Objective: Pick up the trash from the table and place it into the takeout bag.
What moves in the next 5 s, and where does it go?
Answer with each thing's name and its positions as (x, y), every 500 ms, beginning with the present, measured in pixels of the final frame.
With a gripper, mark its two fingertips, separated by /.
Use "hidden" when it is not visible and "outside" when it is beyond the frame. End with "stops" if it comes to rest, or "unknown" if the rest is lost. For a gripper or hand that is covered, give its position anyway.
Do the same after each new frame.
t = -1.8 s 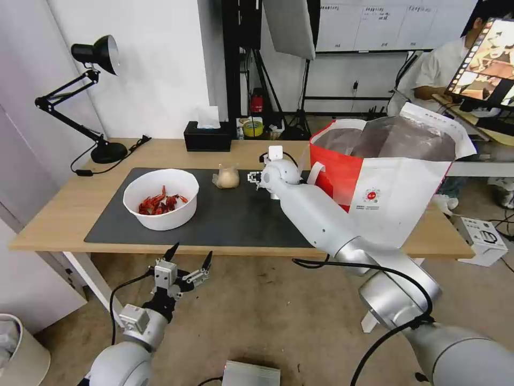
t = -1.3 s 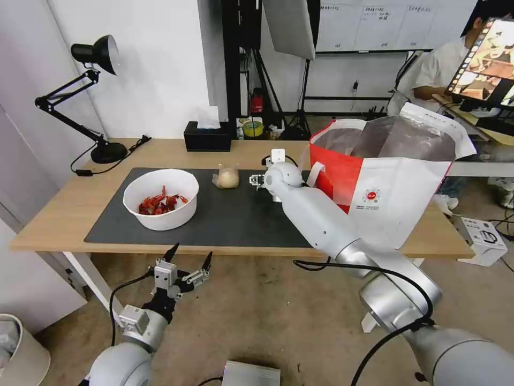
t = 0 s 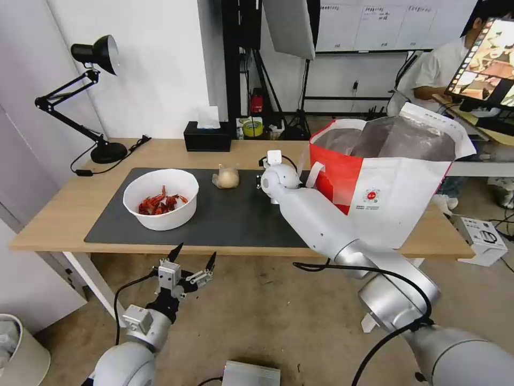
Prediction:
robot's left gripper: (181, 245)/(216, 254) (184, 244)/(218, 253) (183, 244)/(218, 253) (176, 246)/(211, 254) (165, 248)/(201, 254) (173, 249)/(210, 257) (189, 247)/(225, 257) (189, 247)/(224, 257) stops
robot's right gripper: (270, 179)/(262, 179) (267, 176)/(266, 176) (267, 152)/(267, 152) (267, 116)/(266, 116) (294, 107)/(294, 107) (377, 124)/(377, 124) (408, 144)/(403, 144) (420, 145)/(391, 144) (378, 123)/(340, 124) (326, 162)/(296, 181) (322, 199)/(291, 214)

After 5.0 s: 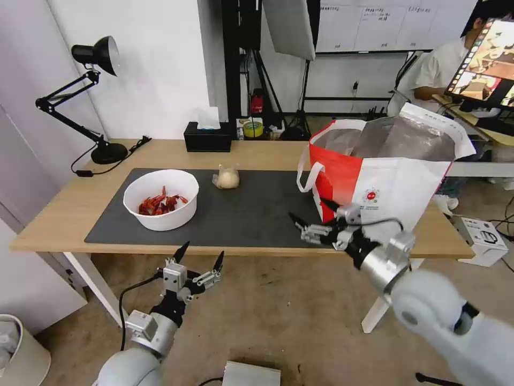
robot's left gripper: (188, 244)/(224, 253) (188, 245)/(224, 254) (187, 245)/(223, 254) (187, 244)/(222, 253) (185, 244)/(221, 253) (181, 244)/(216, 252) (179, 244)/(214, 252) (176, 243)/(210, 249) stops
robot's right gripper: (322, 199)/(291, 214) (322, 234)/(291, 247) (320, 238)/(289, 250) (319, 236)/(289, 247) (296, 218)/(267, 230) (268, 193)/(240, 202) (250, 173)/(223, 178) (241, 165)/(215, 170) (243, 165)/(217, 170) (241, 165)/(216, 171) (242, 170)/(218, 178)

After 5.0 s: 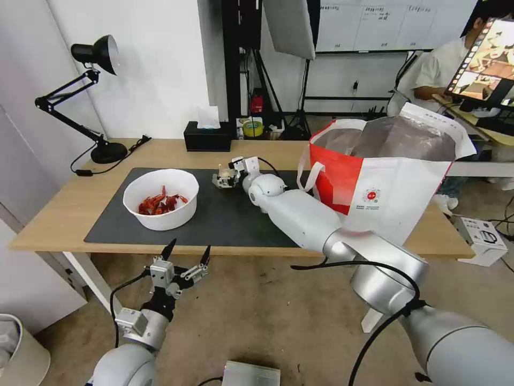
bun in clear plastic wrap: (226, 178) (228, 176) (229, 175) (234, 168) (239, 161) (266, 130) (330, 102) (355, 108) (369, 120) hidden hidden
robot's left gripper: (174, 241)/(210, 247) (175, 241)/(211, 247) (176, 241)/(211, 247) (176, 240)/(211, 246) (176, 239)/(212, 246) (178, 244)/(213, 250) (182, 244)/(218, 251) (188, 245)/(224, 252) stops
robot's right gripper: (242, 170)/(218, 178) (242, 174)/(222, 181) (235, 175)/(229, 177) (231, 174)/(230, 174) (239, 162)/(238, 163) (263, 134)/(262, 135) (332, 105)/(330, 105) (374, 119)/(372, 119) (386, 125)/(369, 127) (406, 129)/(364, 135) (361, 133)/(323, 142)

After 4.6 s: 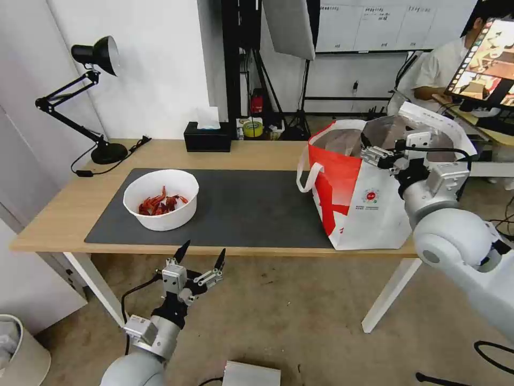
robot's left gripper: (188, 243)/(225, 251) (186, 240)/(223, 248) (184, 237)/(221, 245) (181, 239)/(218, 246) (179, 239)/(216, 246) (179, 239)/(216, 245) (178, 238)/(215, 245) (129, 189)/(169, 191) (116, 185)/(154, 186) (115, 186)/(150, 187) (113, 195)/(146, 192)
robot's right gripper: (408, 129)/(363, 135) (343, 140)/(307, 154) (321, 187)/(289, 204) (325, 229)/(295, 244) (330, 236)/(298, 250) (331, 226)/(299, 241) stops

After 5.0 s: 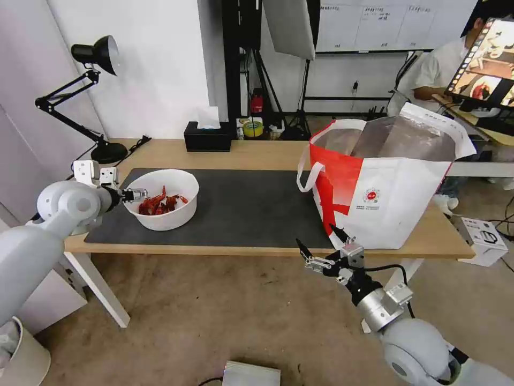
white bowl of crayfish shells: (161, 199) (161, 199) (162, 200) (162, 200) (185, 186) (208, 172) (235, 151) (275, 109) (310, 103) (345, 98) (358, 102)
robot's left gripper: (113, 195)/(146, 192) (111, 202)/(144, 197) (120, 207)/(143, 202) (133, 206)/(138, 205) (139, 206)/(139, 206) (160, 175)/(161, 175) (199, 150)/(199, 150) (235, 101)/(235, 101) (272, 83)/(272, 83) (303, 79)/(303, 79) (326, 91)/(326, 91)

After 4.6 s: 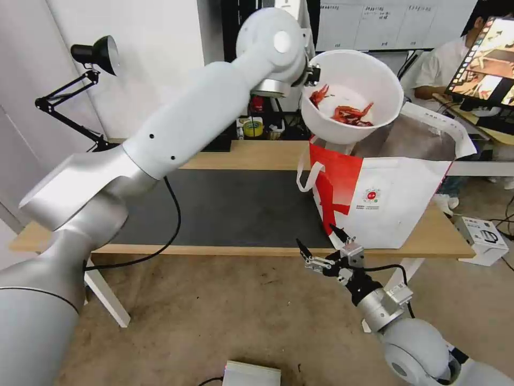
white bowl of crayfish shells: (352, 96) (359, 103) (367, 110) (372, 117) (366, 124) (369, 145) (360, 161) (352, 175) (352, 179) stops
robot's left gripper: (308, 81)/(308, 81) (329, 95)/(329, 95) (339, 108)/(339, 108) (330, 103)/(330, 103) (328, 107)/(328, 107) (331, 126)/(331, 126) (325, 134)/(342, 139) (265, 91)/(303, 99) (172, 133)/(209, 142) (154, 171)/(192, 178) (138, 210)/(177, 213)

